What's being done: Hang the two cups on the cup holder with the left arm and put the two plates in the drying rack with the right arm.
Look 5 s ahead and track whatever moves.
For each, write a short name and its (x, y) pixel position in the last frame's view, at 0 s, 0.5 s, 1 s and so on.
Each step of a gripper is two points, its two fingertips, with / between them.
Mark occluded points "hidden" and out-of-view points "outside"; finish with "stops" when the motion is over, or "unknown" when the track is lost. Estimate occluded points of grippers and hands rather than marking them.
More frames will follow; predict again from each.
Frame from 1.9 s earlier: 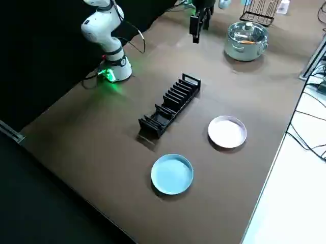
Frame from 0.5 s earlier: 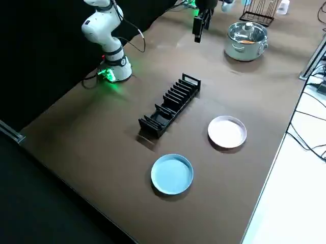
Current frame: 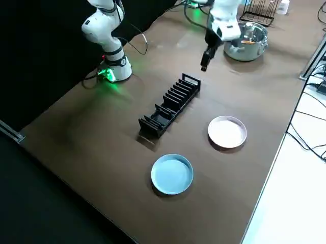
light blue plate: (172, 174) (172, 174) (172, 174) (172, 174) (172, 174) (172, 174) (172, 174) (173, 170) (178, 154) (183, 137) (181, 123)
robot's left gripper: outside outside (247, 0)/outside (244, 2)/outside (243, 1)/outside (243, 1)/outside outside outside outside outside outside
robot's right gripper: (204, 69)/(211, 57) (212, 92)/(219, 81) (221, 118)/(227, 111) (202, 149)/(210, 142) (167, 183)/(176, 173) (157, 187)/(166, 179) (152, 187)/(161, 181) (154, 186)/(157, 184) (165, 181)/(165, 181) (173, 158)/(173, 157) (176, 124)/(176, 124)

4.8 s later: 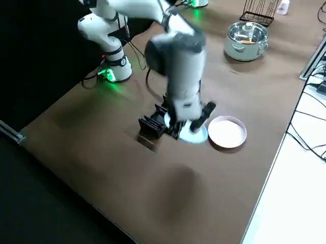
light blue plate: (186, 127) (174, 118) (162, 109) (160, 108) (161, 108) (161, 109) (159, 112) (156, 116) stops
robot's left gripper: outside outside outside outside outside outside outside outside outside outside (281, 5)/outside
robot's right gripper: (175, 137)/(176, 137) (172, 116)/(172, 116) (163, 112)/(163, 112) (161, 115)/(161, 114) (166, 108)/(166, 107) (165, 111)/(165, 111) (165, 115)/(165, 114) (165, 116)/(165, 115) (171, 116)/(171, 113) (196, 116)/(198, 112) (208, 129)/(213, 125)

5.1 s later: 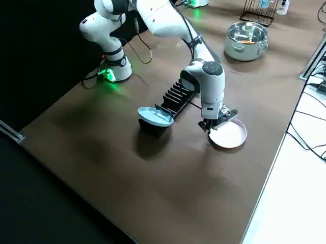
pale pink plate: (227, 132) (227, 132) (227, 132) (227, 130) (212, 115) (195, 104) (180, 101) (171, 98) (171, 97) (171, 97) (173, 101)
robot's left gripper: (280, 6)/(284, 1) (278, 9)/(282, 4) (279, 10)/(282, 6) (280, 10)/(283, 6) outside outside outside outside outside outside outside
robot's right gripper: (210, 131)/(215, 128) (207, 142)/(217, 138) (212, 143)/(216, 141) (212, 138)/(214, 137) (204, 118)/(205, 118) (186, 111)/(186, 111) (179, 105)/(179, 105) (173, 98)/(173, 98) (175, 96)/(175, 96) (175, 97)/(175, 97) (179, 100)/(179, 100)

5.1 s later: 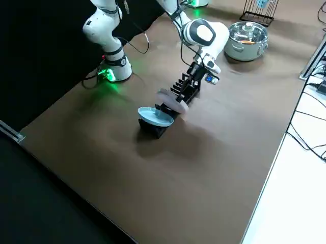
pale pink plate: (173, 101) (167, 104) stops
robot's left gripper: outside outside outside outside outside outside outside (277, 2)/outside (277, 2)/outside (279, 1)/outside outside
robot's right gripper: (179, 100)/(179, 100) (180, 101)/(179, 100) (181, 101)/(179, 100) (191, 91)/(192, 89) (200, 75)/(204, 71) (201, 46)/(207, 39) (208, 32)/(215, 22) (200, 24)/(208, 13) (189, 25)/(199, 15) (183, 24)/(194, 14) (183, 25)/(194, 14)

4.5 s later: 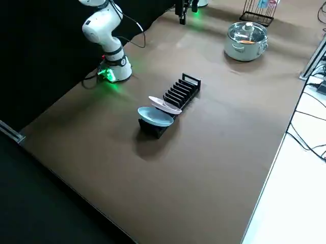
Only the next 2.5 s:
robot's left gripper: (280, 1)/outside outside outside outside outside outside
robot's right gripper: (183, 24)/(193, 14) (183, 25)/(194, 14) (178, 29)/(191, 18) (173, 29)/(187, 17) (179, 26)/(192, 15) (181, 28)/(192, 17)

